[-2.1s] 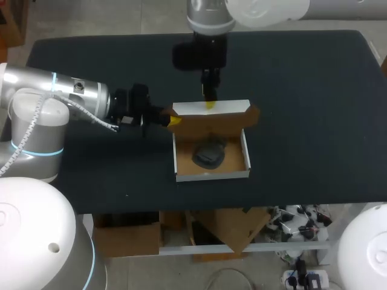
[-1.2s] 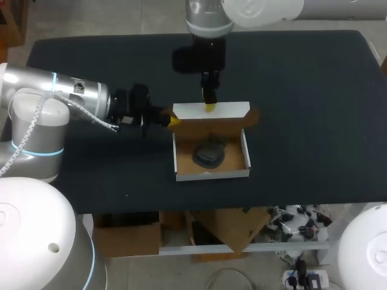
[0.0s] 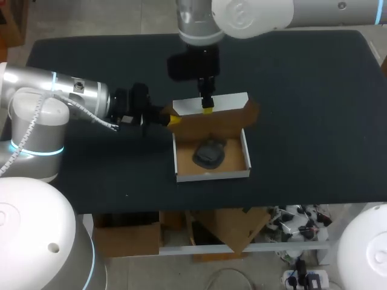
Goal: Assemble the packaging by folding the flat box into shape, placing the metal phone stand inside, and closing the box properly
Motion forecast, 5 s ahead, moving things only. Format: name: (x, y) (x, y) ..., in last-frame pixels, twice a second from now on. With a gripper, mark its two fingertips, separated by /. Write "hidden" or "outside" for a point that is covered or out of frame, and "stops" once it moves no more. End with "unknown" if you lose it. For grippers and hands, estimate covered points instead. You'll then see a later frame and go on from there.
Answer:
right gripper: (208, 114)/(204, 102) (209, 110)/(205, 97) (210, 107)/(205, 92) (211, 101)/(205, 85) (213, 89)/(207, 71) (212, 86)/(206, 70) (209, 88)/(204, 76) (209, 93)/(204, 81) (210, 98)/(205, 87) (210, 103)/(206, 92) (211, 107)/(207, 95)

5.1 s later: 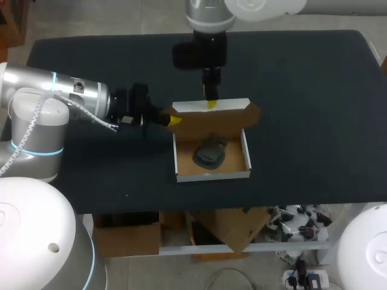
white cardboard box: (211, 140) (211, 140) (211, 139) (211, 139) (211, 138) (211, 139) (211, 139) (211, 139) (211, 139) (211, 141) (212, 148)
left gripper: (182, 119)/(181, 120) (182, 119)/(181, 120) (182, 119)/(180, 120) (181, 119)/(180, 120) (181, 119)/(180, 120) (181, 119)/(180, 120) (181, 119)/(180, 120) (181, 119)/(180, 120) (181, 119)/(180, 120) (181, 122)/(180, 122) (180, 128)/(180, 126)
right gripper: (212, 108)/(207, 96) (210, 109)/(207, 98) (210, 109)/(207, 98) (210, 107)/(207, 97) (209, 104)/(207, 94) (211, 99)/(207, 82) (210, 92)/(210, 74) (210, 84)/(213, 67) (210, 78)/(220, 64) (213, 77)/(230, 68) (216, 80)/(238, 79)

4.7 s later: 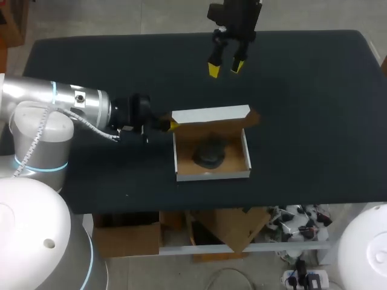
white cardboard box: (211, 143) (212, 151) (213, 155) stops
left gripper: (180, 125)/(180, 124) (180, 131)/(180, 128) (182, 135)/(182, 132) (183, 136)/(183, 133) (183, 136)/(183, 134) (183, 138)/(183, 136) (183, 144)/(183, 141) (183, 149)/(183, 146) (183, 151)/(183, 148) stops
right gripper: (215, 77)/(235, 73) (217, 82)/(240, 82) (218, 84)/(242, 85) (217, 86)/(245, 90) (222, 92)/(251, 99) (229, 99)/(258, 111) (229, 100)/(259, 112) (236, 123)/(254, 129) (238, 133)/(253, 138) (240, 138)/(254, 142) (242, 141)/(256, 145)

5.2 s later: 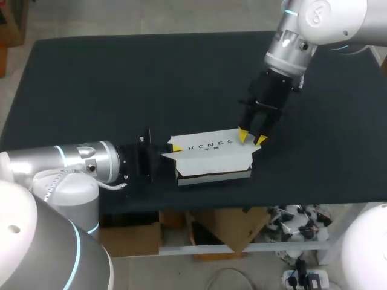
left gripper: (183, 152)/(183, 150) (183, 154)/(183, 149) (183, 157)/(183, 147) (180, 163)/(180, 149) (177, 167)/(178, 151) (173, 171)/(174, 157) (172, 168)/(174, 155) (171, 164)/(172, 152) (166, 162)/(167, 146) (159, 160)/(159, 137) (151, 158)/(152, 129)

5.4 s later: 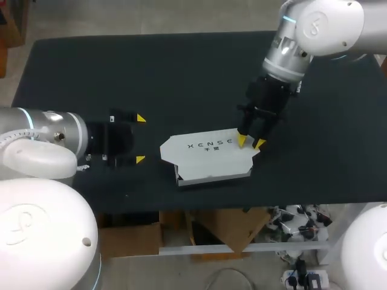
left gripper: (145, 156)/(146, 121) (158, 146)/(151, 112) (168, 135)/(153, 109) (176, 127)/(151, 114) (175, 125)/(148, 123) (179, 124)/(150, 129) (182, 121)/(153, 132) (182, 125)/(157, 138) (179, 137)/(161, 148) (183, 143)/(168, 151) (183, 147)/(168, 154)

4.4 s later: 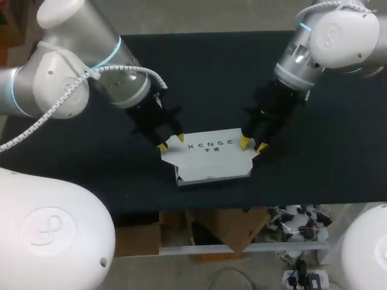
left gripper: (183, 143)/(167, 150) (183, 146)/(168, 153) (183, 150)/(168, 156) (183, 153)/(168, 159) (181, 155)/(167, 162) (182, 157)/(167, 164) (183, 158)/(168, 164) stops

